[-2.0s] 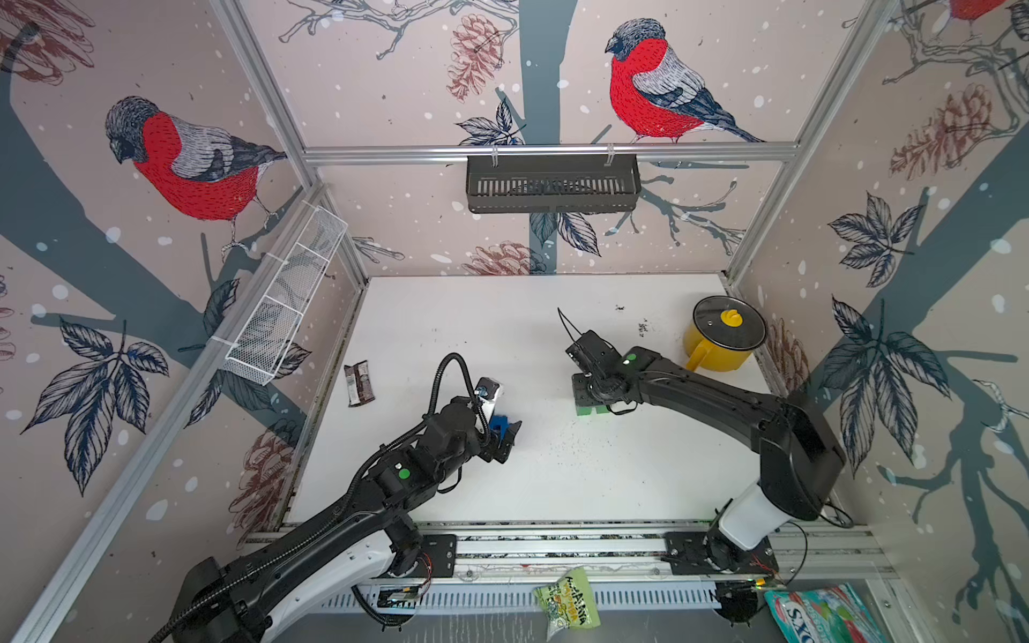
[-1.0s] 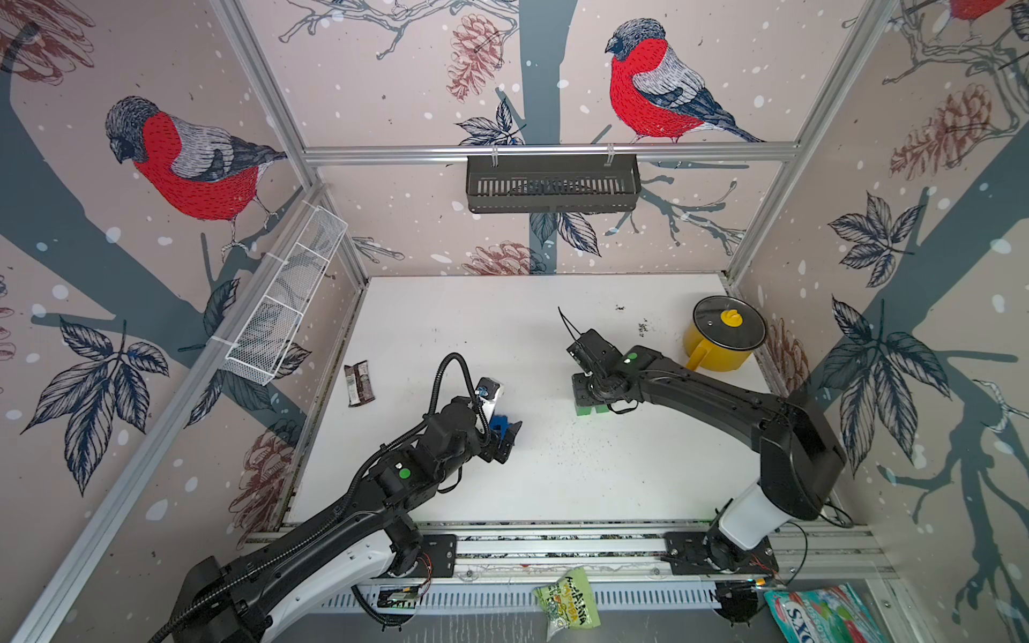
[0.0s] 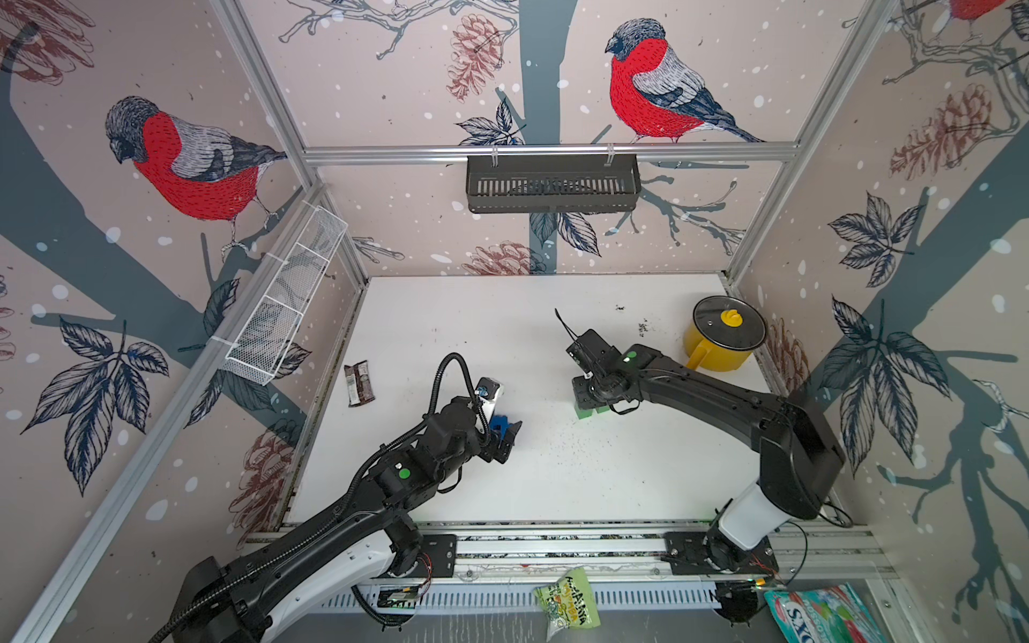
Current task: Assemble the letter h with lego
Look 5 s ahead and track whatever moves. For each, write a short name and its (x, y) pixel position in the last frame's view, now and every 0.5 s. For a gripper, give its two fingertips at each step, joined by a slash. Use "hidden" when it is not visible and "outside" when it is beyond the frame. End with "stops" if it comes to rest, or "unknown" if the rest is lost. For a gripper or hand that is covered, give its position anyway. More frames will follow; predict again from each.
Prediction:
robot's left gripper: (483, 400)/(520, 423) (483, 400)/(520, 423) (483, 400)/(520, 423) (483, 401)/(520, 424) (484, 401)/(520, 424) (481, 398)/(519, 421) (480, 374)/(520, 396) (470, 377)/(511, 398) stops
robot's right gripper: (581, 397)/(594, 394) (580, 397)/(592, 394) (580, 398)/(592, 394) (578, 396)/(591, 393) (572, 400)/(600, 393) (565, 405)/(604, 392) (580, 422)/(618, 411) (574, 429)/(610, 416) (573, 418)/(603, 410) (580, 411)/(602, 405) (574, 410)/(598, 403)

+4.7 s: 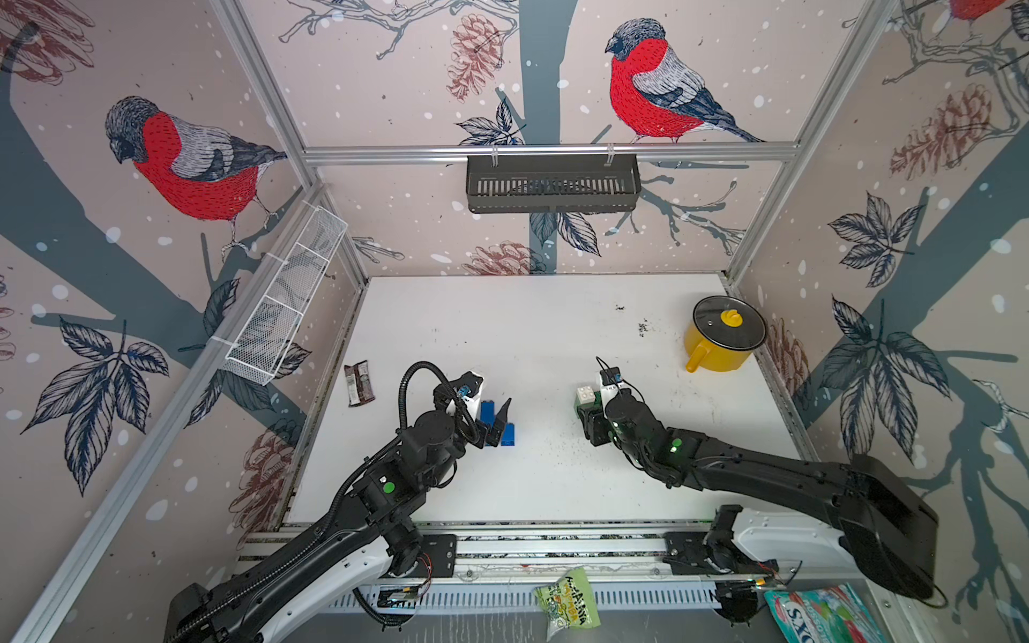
green lego assembly with white brick: (590, 402) (590, 402) (590, 402) (590, 402) (590, 402) (590, 402) (590, 402) (588, 402) (568, 401) (552, 401) (550, 402)

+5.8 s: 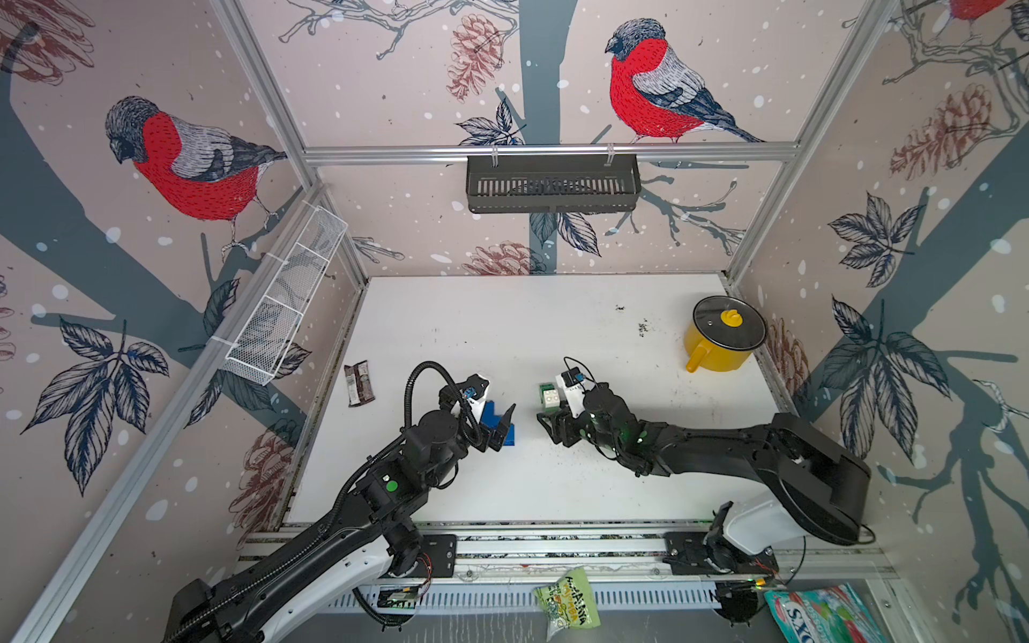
green lego assembly with white brick: (550, 402) (538, 404) (535, 402) (535, 402) (535, 402) (535, 402) (533, 402) (533, 401) (538, 399) (552, 405) (573, 412)
robot's right gripper: (538, 417)/(559, 405) (517, 427)/(537, 413) (526, 418)/(548, 401) (526, 420)/(547, 401) (525, 412)/(544, 396) (525, 407)/(539, 395) (525, 404)/(536, 394) (526, 403)/(536, 395) (530, 399)/(540, 391) (544, 402)/(556, 395) (569, 407)/(582, 403)

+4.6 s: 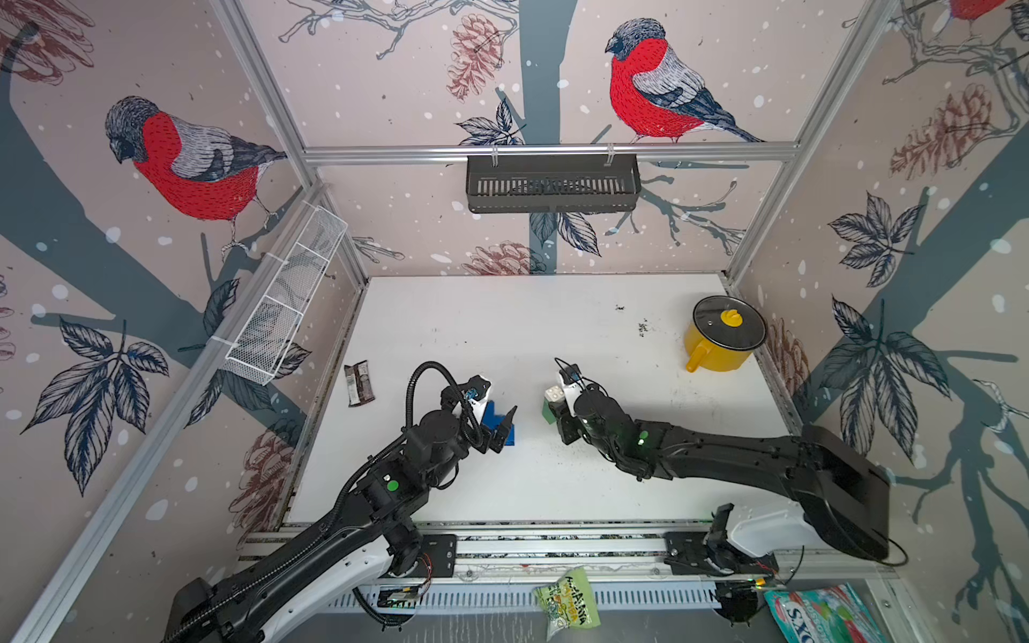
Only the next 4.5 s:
green lego assembly with white brick: (555, 407) (577, 413) (594, 418) (604, 423) stops
robot's left gripper: (476, 383)/(515, 407) (476, 383)/(515, 408) (476, 383)/(515, 407) (478, 384)/(517, 409) (479, 384)/(517, 410) (478, 384)/(517, 410) (456, 376)/(498, 390) (403, 363)/(447, 354) (387, 378)/(427, 366) (385, 376)/(425, 365)
robot's right gripper: (550, 404)/(562, 398) (573, 407)/(586, 403) (581, 407)/(594, 403) (589, 412)/(601, 408) (590, 416)/(603, 413) (583, 405)/(604, 400) (594, 360)/(633, 358) (662, 360)/(705, 368) (694, 358)/(737, 370) (689, 358)/(730, 368)

